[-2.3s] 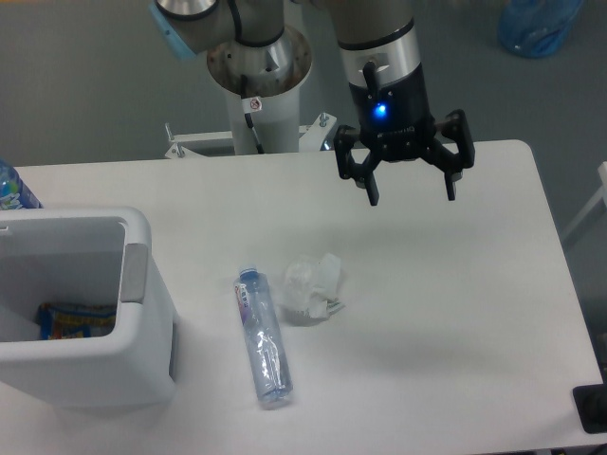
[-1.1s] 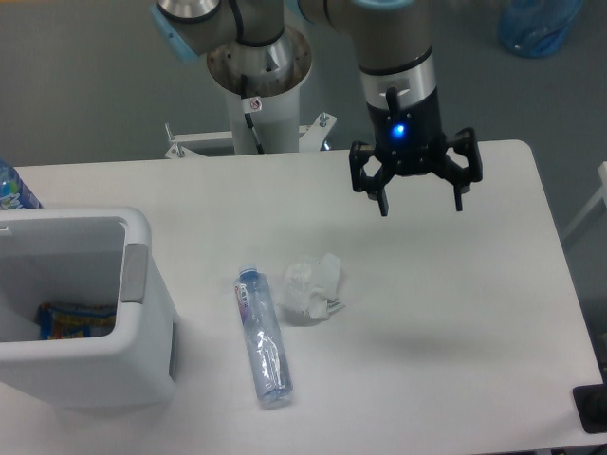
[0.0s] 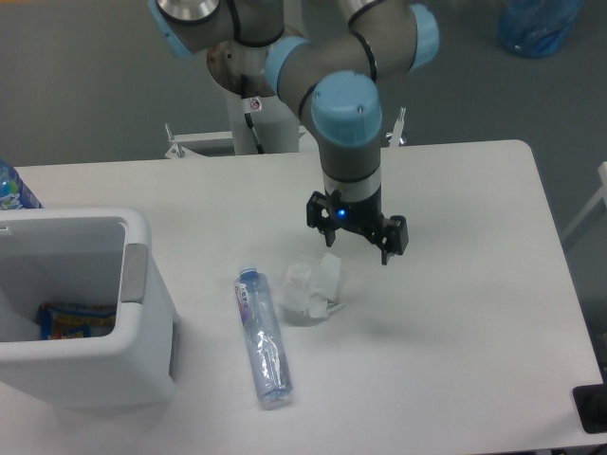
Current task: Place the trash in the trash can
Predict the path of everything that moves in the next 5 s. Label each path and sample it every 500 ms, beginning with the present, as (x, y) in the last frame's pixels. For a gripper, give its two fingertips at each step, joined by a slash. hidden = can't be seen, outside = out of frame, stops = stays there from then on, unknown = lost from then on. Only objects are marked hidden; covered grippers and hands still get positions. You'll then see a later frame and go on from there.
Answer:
crumpled white plastic wrapper: (312, 288) (312, 288) (312, 288) (312, 288) (310, 293) (324, 298) (331, 317) (319, 341) (260, 344) (143, 309) (81, 298)
gripper: (382, 259)/(331, 242) (374, 271)/(327, 250) (363, 271)/(318, 250) (352, 274)/(312, 254) (336, 268)/(330, 265) (344, 272)/(344, 272) (367, 289)/(367, 289) (347, 303)/(347, 303) (302, 305)/(302, 305) (201, 266)/(201, 266) (69, 243)/(69, 243)

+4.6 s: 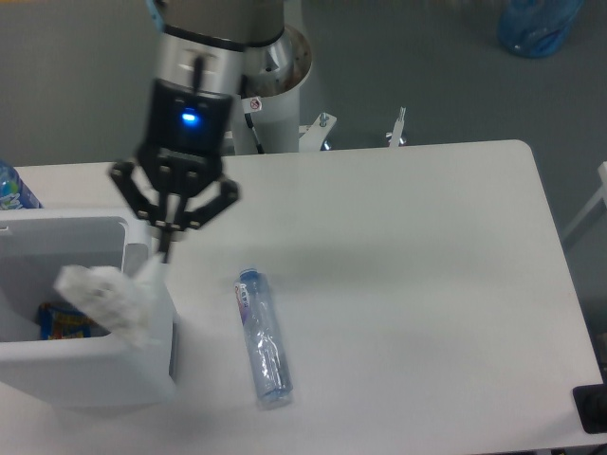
crumpled white plastic wrapper: (114, 300) (71, 297) (55, 300) (72, 309) (87, 318) stops
gripper: (170, 254)/(170, 254) (57, 241)/(57, 241) (93, 244)/(16, 220) (222, 257)/(145, 246) (292, 300)/(224, 296) (331, 315)/(268, 317) (328, 341)/(269, 343) (310, 369)/(254, 372) (301, 379)/(247, 384) stops

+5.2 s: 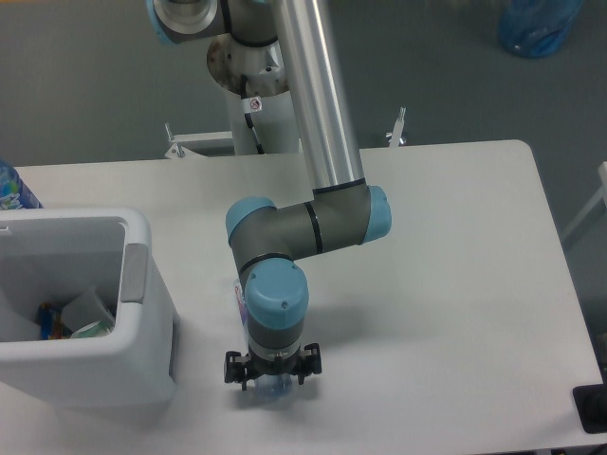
clear plastic bottle: (263, 338) (264, 338) (269, 337) (270, 334) (276, 335) (294, 344) (289, 343) (237, 315) (131, 295) (41, 293) (38, 300)
gripper: (300, 380)/(247, 386) (299, 382)/(259, 386) (297, 382)/(262, 386) (296, 382)/(263, 385) (297, 381)/(264, 384) (337, 393)/(295, 396) (336, 386)/(280, 389) (263, 357)/(199, 355) (153, 333)/(87, 325) (26, 334)/outside (36, 345)/outside

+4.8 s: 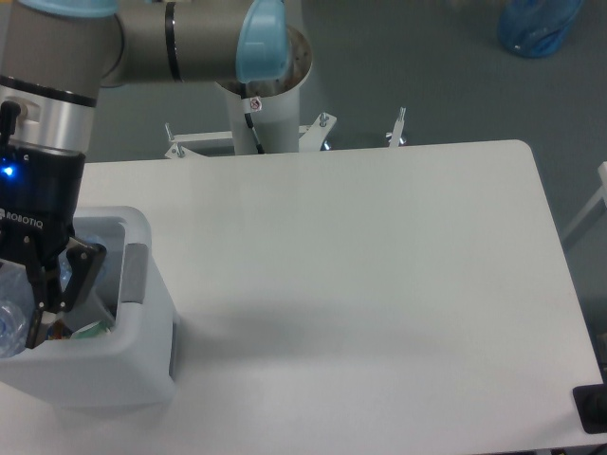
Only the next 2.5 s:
clear plastic bottle: (35, 298) (45, 304) (47, 309) (48, 308) (52, 305) (56, 301)
gripper: (31, 343)/outside (48, 353)/outside (56, 357)/outside (73, 356)/outside (188, 345)/(97, 334) (392, 312)/(307, 322)

